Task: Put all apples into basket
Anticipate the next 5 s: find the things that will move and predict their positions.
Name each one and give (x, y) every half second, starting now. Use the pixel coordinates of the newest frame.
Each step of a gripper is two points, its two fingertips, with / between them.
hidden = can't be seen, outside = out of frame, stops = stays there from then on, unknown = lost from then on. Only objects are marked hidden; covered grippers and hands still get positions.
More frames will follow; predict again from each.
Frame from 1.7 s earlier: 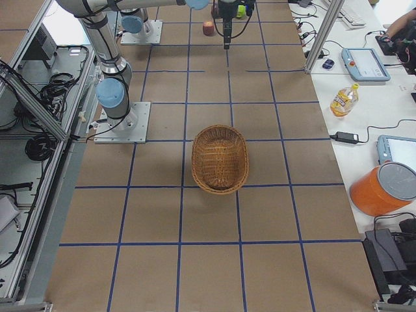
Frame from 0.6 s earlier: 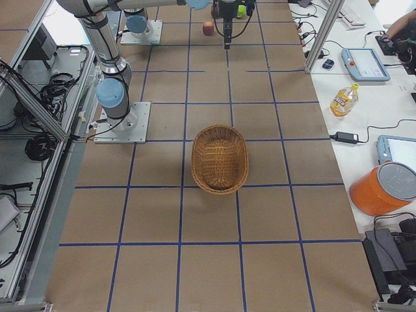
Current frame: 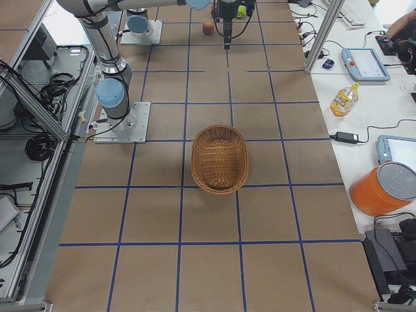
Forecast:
red-yellow apple: (208, 28) (208, 28) (208, 28) (210, 29) (215, 32) (220, 36) (221, 48) (223, 60) (224, 68) stops
robot's left gripper: (217, 14)/(217, 22) (216, 17)/(216, 25) (213, 21)/(213, 29) (209, 24)/(210, 32) (211, 26)/(212, 32) (223, 36)/(224, 42) (224, 60)/(226, 66) (229, 56)/(232, 63) (231, 20)/(231, 28) (224, 3)/(223, 9) (216, 5)/(214, 11)
robot's right gripper: (227, 36)/(227, 49) (227, 36)/(227, 49) (227, 36)/(227, 49) (227, 36)/(227, 49) (227, 37)/(227, 50) (227, 38)/(227, 51) (227, 38)/(227, 51) (227, 39)/(227, 52) (238, 42)/(240, 54) (235, 48)/(235, 59) (229, 59)/(228, 70)

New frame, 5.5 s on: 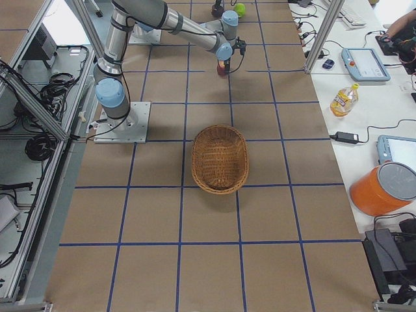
red-yellow apple: (224, 68) (225, 91) (227, 113) (229, 136) (228, 149) (226, 161) (223, 173) stops
dark red apple: (218, 11) (222, 27) (227, 43) (231, 59) (232, 62) (232, 63) (233, 64) (233, 64) (233, 64) (233, 64) (236, 65)
robot's left gripper: (216, 8)/(214, 14) (220, 6)/(218, 11) (224, 24)/(223, 29) (228, 54)/(229, 61) (230, 59)/(232, 67) (236, 28)/(238, 35) (236, 2)/(235, 9) outside/(242, 5) (241, 2)/(240, 10) (239, 4)/(238, 12) (239, 6)/(239, 14)
robot's right gripper: (226, 64)/(226, 74) (231, 63)/(231, 72) (238, 83)/(240, 94) (234, 128)/(237, 142) (228, 161)/(231, 176) (228, 162)/(231, 180) (235, 133)/(241, 151) (240, 86)/(246, 101) (243, 56)/(244, 68) (239, 50)/(238, 61) (234, 57)/(235, 67)

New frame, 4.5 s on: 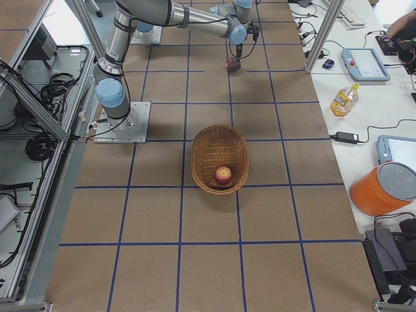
dark red apple: (233, 64) (236, 65) (240, 66) (244, 67) (244, 97) (234, 128) (221, 155) stops
green apple: hidden hidden hidden hidden (241, 9) (241, 18) (242, 30) (239, 42) (237, 54) (235, 66) (235, 67)
robot's left gripper: (239, 5)/(238, 13) (239, 6)/(239, 14) (239, 6)/(238, 14) (239, 6)/(238, 14) (242, 6)/(240, 14) (243, 5)/(242, 11) (243, 28)/(243, 34) (237, 54)/(241, 58) (232, 57)/(238, 63) (236, 45)/(243, 50) (228, 7)/(232, 13)
robot's right gripper: (238, 50)/(238, 61) (234, 57)/(235, 67) (233, 60)/(235, 69) (243, 60)/(245, 69) (247, 90)/(250, 102) (231, 132)/(234, 145) (221, 148)/(224, 162) (222, 137)/(225, 154) (231, 106)/(234, 124) (238, 67)/(239, 82) (240, 47)/(238, 60)

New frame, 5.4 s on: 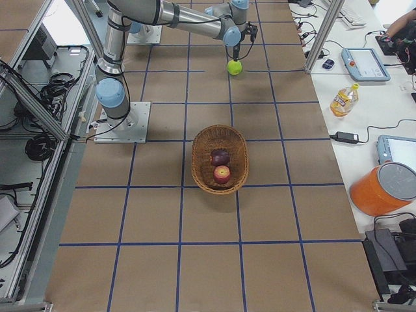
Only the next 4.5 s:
green apple: (235, 67) (238, 69) (242, 71) (243, 78) (233, 113) (227, 130) (223, 141) (225, 140) stops
robot's right gripper: (237, 49)/(236, 61) (236, 61)/(235, 72) (238, 62)/(238, 71) (245, 72)/(246, 81) (234, 107)/(237, 118) (223, 127)/(225, 140) (226, 118)/(228, 134) (231, 76)/(235, 92) (228, 38)/(229, 52) (224, 31)/(226, 44)

